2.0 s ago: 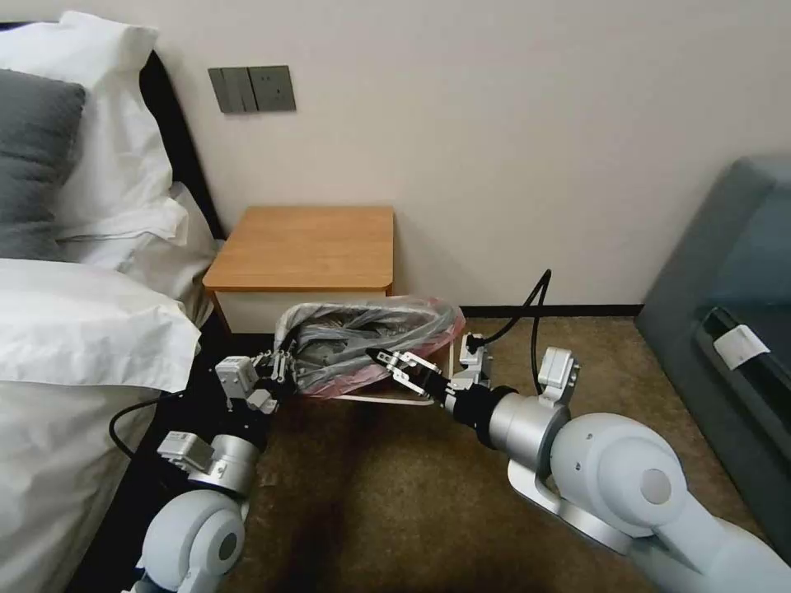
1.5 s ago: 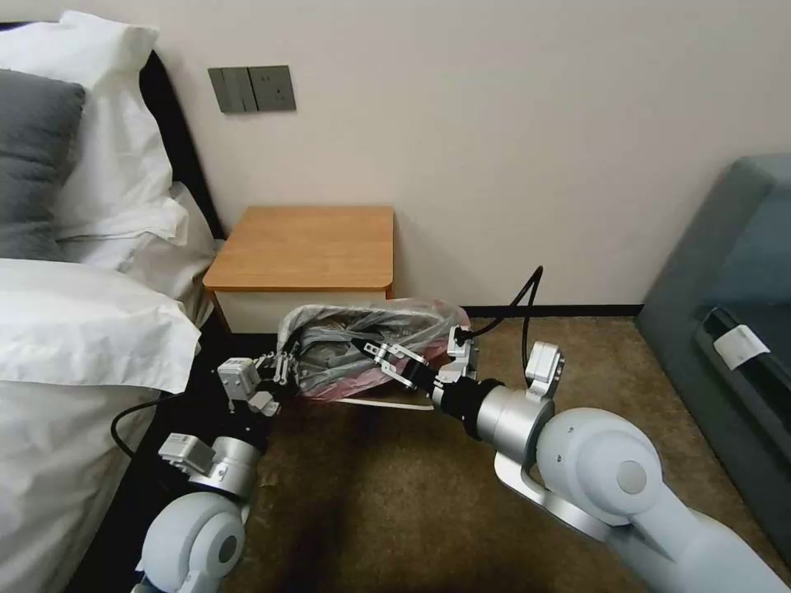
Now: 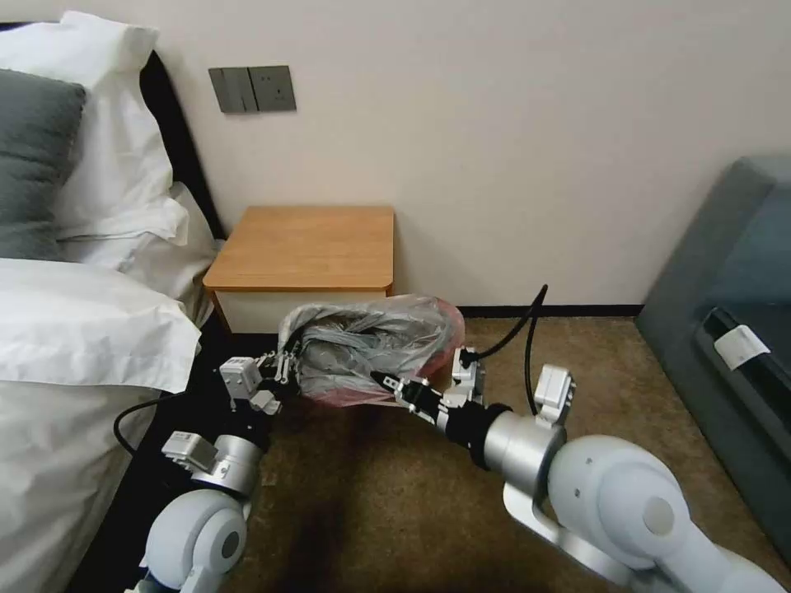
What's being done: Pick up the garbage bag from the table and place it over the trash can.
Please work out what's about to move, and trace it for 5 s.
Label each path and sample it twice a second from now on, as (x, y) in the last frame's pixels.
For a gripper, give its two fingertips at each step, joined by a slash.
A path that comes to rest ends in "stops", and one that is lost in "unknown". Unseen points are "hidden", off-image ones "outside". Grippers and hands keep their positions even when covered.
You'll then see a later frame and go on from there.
grey garbage bag with pink edge: (368, 350) (368, 362) (368, 364) (370, 361) (367, 359) (364, 358) (362, 356) (361, 351) (360, 351) (347, 348) (344, 348)
beige trash can: (368, 357) (366, 358) (363, 356) (363, 355) (361, 352) (358, 350) (356, 350) (355, 347) (353, 350) (341, 346) (337, 345)
robot's left gripper: (294, 324)/(299, 324) (293, 322)/(298, 322) (290, 320)/(294, 320) (290, 321)/(294, 321) (283, 319)/(288, 319) (284, 320)/(288, 319) (281, 318)/(285, 318) (277, 318)/(281, 318) (277, 321)/(281, 320) (264, 316)/(268, 315) (262, 316)/(266, 315)
robot's right gripper: (375, 377)/(375, 377) (378, 416)/(378, 416) (386, 423)/(386, 423) (408, 409)/(408, 409) (422, 403)/(419, 403) (440, 404)/(408, 404) (471, 404)/(421, 399) (484, 402)/(433, 394) (490, 388)/(442, 379) (487, 391)/(439, 385) (479, 383)/(433, 377)

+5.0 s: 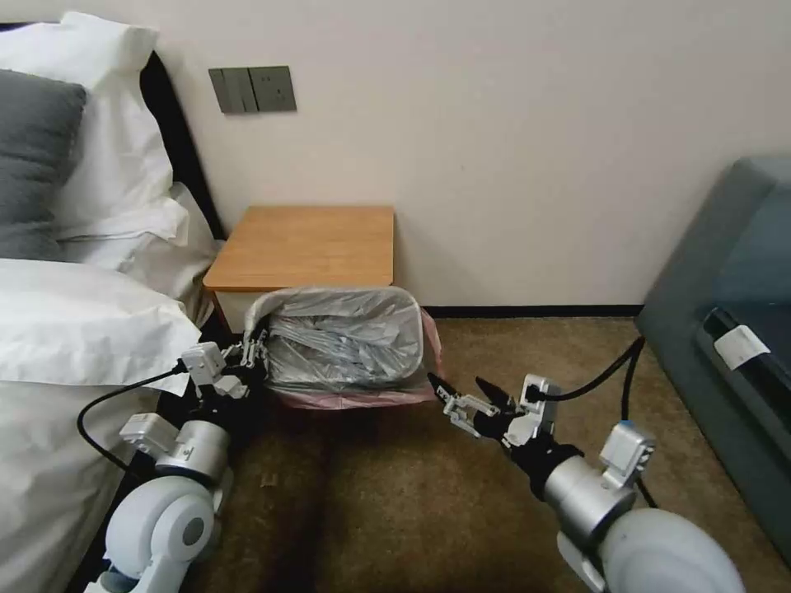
grey garbage bag with pink edge: (344, 348) (358, 374) (365, 380) (371, 385) (373, 382) (375, 383) (377, 382) (378, 379) (383, 381) (378, 378) (373, 376)
beige trash can: (337, 345) (353, 369) (361, 376) (367, 381) (369, 378) (371, 379) (373, 378) (376, 376) (379, 377) (375, 374) (370, 372)
robot's left gripper: (262, 316)/(266, 315) (281, 332)/(286, 332) (292, 339)/(297, 339) (293, 340)/(298, 340) (294, 336)/(298, 336) (295, 335)/(300, 335) (297, 334)/(302, 334) (301, 331)/(306, 330) (307, 330)/(312, 330) (308, 332)/(312, 331) (296, 336)/(300, 335)
robot's right gripper: (479, 383)/(433, 377) (438, 329)/(397, 361) (351, 352)/(342, 368) (315, 367)/(315, 367) (331, 372)/(331, 372) (347, 369)/(347, 370) (355, 370)/(355, 371) (358, 368)/(358, 369) (357, 371)/(357, 371) (356, 368)/(356, 368) (349, 363)/(349, 364)

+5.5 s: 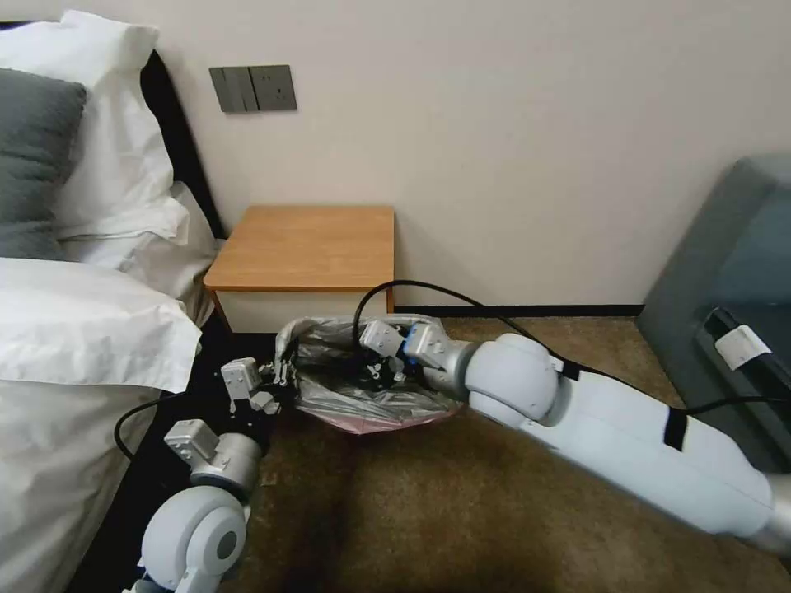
grey garbage bag with pink edge: (368, 373) (360, 362) (351, 352) (351, 351) (344, 382) (360, 400) (376, 418) (379, 433) stops
beige trash can: (366, 369) (357, 358) (347, 350) (347, 352) (342, 388) (359, 409) (375, 429) (377, 442) stops
robot's left gripper: (291, 339)/(295, 339) (280, 336)/(284, 335) (270, 333)/(274, 331) (272, 330)/(276, 328) (272, 358)/(276, 356) (295, 386)/(299, 385) (314, 402)/(318, 401) (314, 409)/(323, 406) (294, 414)/(328, 403) (221, 365)/(280, 361) (231, 395)/(302, 400)
robot's right gripper: (352, 348)/(352, 348) (393, 324)/(376, 342) (471, 329)/(419, 348) (494, 377)/(445, 391) (489, 381)/(442, 393) (511, 379)/(465, 389) (515, 360)/(467, 369) (512, 355)/(464, 364) (512, 349)/(464, 358) (531, 360)/(478, 367) (588, 382)/(519, 386)

